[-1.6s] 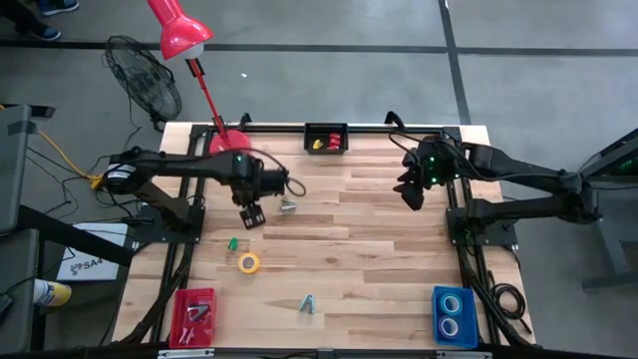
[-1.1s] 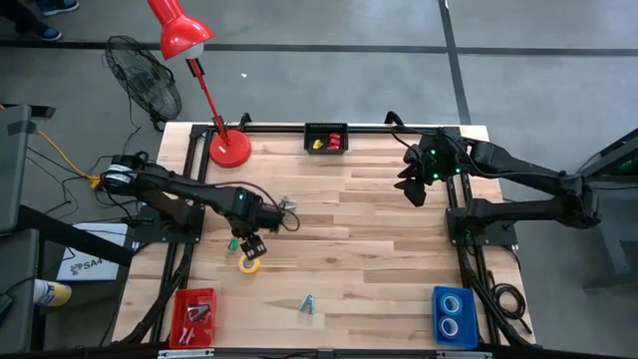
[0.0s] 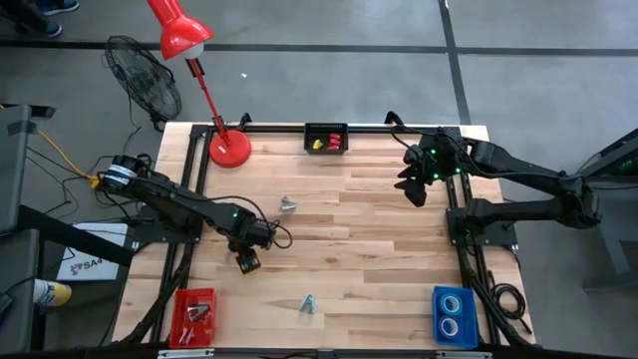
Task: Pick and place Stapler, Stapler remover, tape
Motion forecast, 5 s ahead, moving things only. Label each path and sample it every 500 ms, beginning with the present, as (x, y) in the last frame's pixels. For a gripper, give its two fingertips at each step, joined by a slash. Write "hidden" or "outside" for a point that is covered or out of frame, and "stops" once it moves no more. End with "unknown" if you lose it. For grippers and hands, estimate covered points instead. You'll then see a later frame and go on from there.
yellow tape roll: (248, 263) (269, 250) (289, 237) (318, 203) (339, 170) (343, 159) (344, 162) (344, 164) (345, 163) (361, 166) (402, 191)
robot's left gripper: (244, 250)/(248, 259) (247, 252)/(247, 254) (272, 240)/(273, 242) (316, 195)/(317, 198) (339, 153)/(340, 156) (341, 148)/(342, 151) (341, 149)/(342, 152) (342, 151)/(343, 154) (342, 150)/(345, 160) (325, 145)/(330, 167) (294, 138)/(298, 161)
robot's right gripper: (394, 187)/(397, 179) (394, 187)/(397, 178) (390, 184)/(393, 176) (378, 177)/(379, 168) (373, 171)/(371, 160) (353, 176)/(351, 164) (344, 181)/(341, 169) (343, 177)/(342, 173) (342, 174)/(341, 172) (346, 165)/(346, 164) (400, 197)/(401, 196)

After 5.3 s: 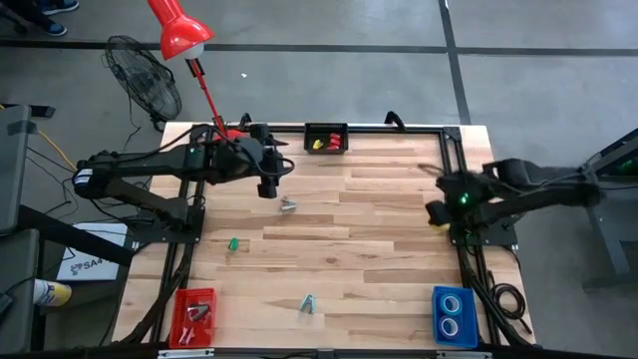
yellow tape roll: (440, 222) (458, 277) hidden hidden hidden (454, 315) stops
robot's left gripper: (288, 142)/(291, 164) (283, 141)/(284, 162) (285, 143)/(286, 164) (286, 144)/(286, 165) (285, 144)/(285, 165) (283, 145)/(284, 167) (282, 149)/(285, 171) (284, 155)/(290, 175) (244, 172)/(256, 187) (222, 203)/(238, 214) (225, 225)/(241, 232)
robot's right gripper: (429, 223)/(430, 222) (447, 279)/(449, 278) (456, 317)/(457, 316) (450, 324)/(451, 321) (452, 333)/(458, 324) (442, 288)/(448, 280) (415, 229)/(419, 219) (405, 201)/(407, 191) (404, 183)/(407, 173) (395, 171)/(396, 162) (391, 170)/(392, 160)

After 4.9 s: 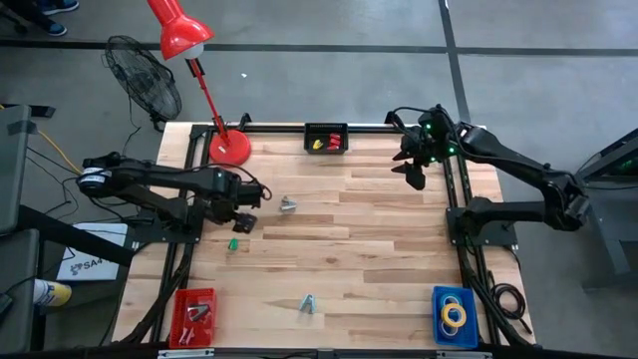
small green stapler: (233, 244) (233, 244) (235, 244) (235, 244) (235, 244) hidden (327, 157) (331, 150) (333, 150) (326, 138) (320, 136)
robot's left gripper: (220, 222)/(237, 229) (227, 234)/(243, 240) (227, 241)/(243, 248) (233, 245)/(241, 249) (242, 244)/(245, 246) (295, 197)/(298, 200) (330, 149)/(332, 153) (333, 147)/(334, 151) (335, 149)/(337, 153) (325, 132)/(327, 135) (318, 134)/(320, 137)
robot's right gripper: (391, 170)/(392, 161) (390, 170)/(392, 160) (390, 169)/(391, 160) (390, 170)/(391, 161) (390, 170)/(391, 161) (385, 167)/(386, 157) (370, 154)/(369, 144) (349, 153)/(347, 142) (338, 154)/(336, 143) (347, 127)/(348, 118) (367, 112)/(369, 103)

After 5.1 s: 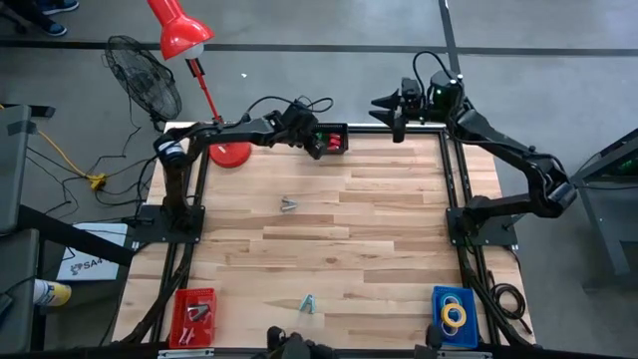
robot's left gripper: (318, 137)/(320, 139) (323, 134)/(326, 136) (317, 134)/(320, 135) (314, 132)/(323, 138) (309, 125)/(321, 134) (288, 144)/(295, 158) (285, 167)/(286, 183) (293, 183)/(292, 205) (288, 193)/(290, 214) (288, 191)/(290, 212) (283, 200)/(285, 215)
robot's right gripper: (368, 112)/(370, 103) (370, 114)/(372, 105) (370, 114)/(372, 105) (370, 116)/(372, 108) (370, 118)/(372, 110) (371, 121)/(372, 113) (371, 126)/(372, 118) (373, 129)/(373, 120) (374, 132)/(374, 124) stops

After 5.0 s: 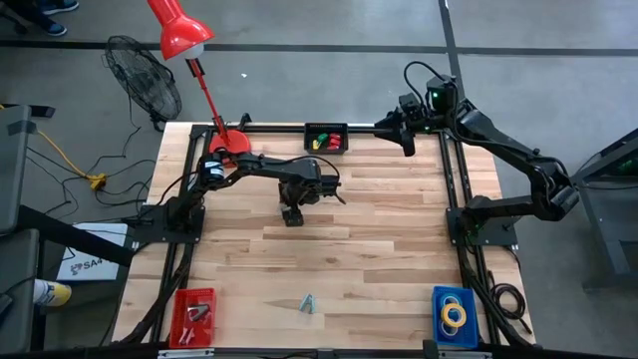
grey staple remover: (288, 204) hidden hidden hidden hidden hidden hidden hidden hidden (200, 324) (200, 324)
robot's left gripper: (283, 200)/(285, 215) (283, 203)/(283, 212) (275, 202)/(275, 209) (261, 223)/(259, 230) (218, 277)/(217, 286) (174, 321)/(174, 330) (175, 329)/(176, 337) (179, 323)/(180, 338) (184, 312)/(185, 332) (223, 286)/(224, 306) (277, 285)/(289, 298)
robot's right gripper: (374, 134)/(374, 126) (374, 134)/(374, 126) (374, 134)/(374, 126) (375, 136)/(375, 128) (375, 136)/(375, 128) (375, 136)/(375, 128) (375, 137)/(375, 129) (375, 139)/(375, 131) (379, 142)/(379, 135) (397, 145)/(398, 138) (410, 153)/(410, 144)

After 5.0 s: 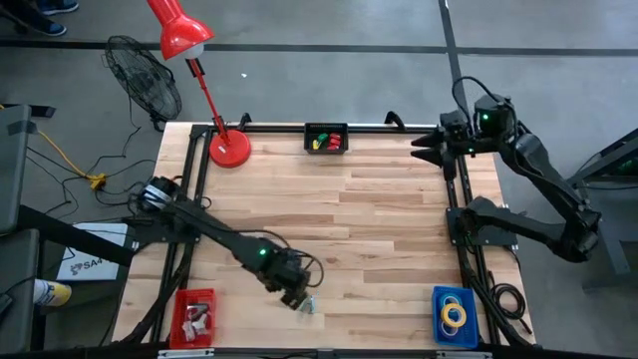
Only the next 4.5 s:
light blue staple remover: (307, 303) (307, 303) (307, 303) (308, 304) (310, 304) (306, 291) (308, 285) (311, 285) (314, 285) (316, 286)
robot's left gripper: (277, 285)/(289, 298) (299, 295)/(319, 304) (299, 311)/(320, 319) (299, 314)/(317, 320) (306, 310)/(322, 315) (298, 297)/(313, 304) (304, 287)/(319, 294) (304, 282)/(309, 298) (300, 257)/(292, 273) (318, 265)/(303, 275)
robot's right gripper: (410, 153)/(410, 144) (412, 156)/(412, 147) (413, 159)/(412, 150) (413, 160)/(412, 150) (413, 160)/(412, 151) (413, 161)/(413, 151) (413, 162)/(413, 152) stops

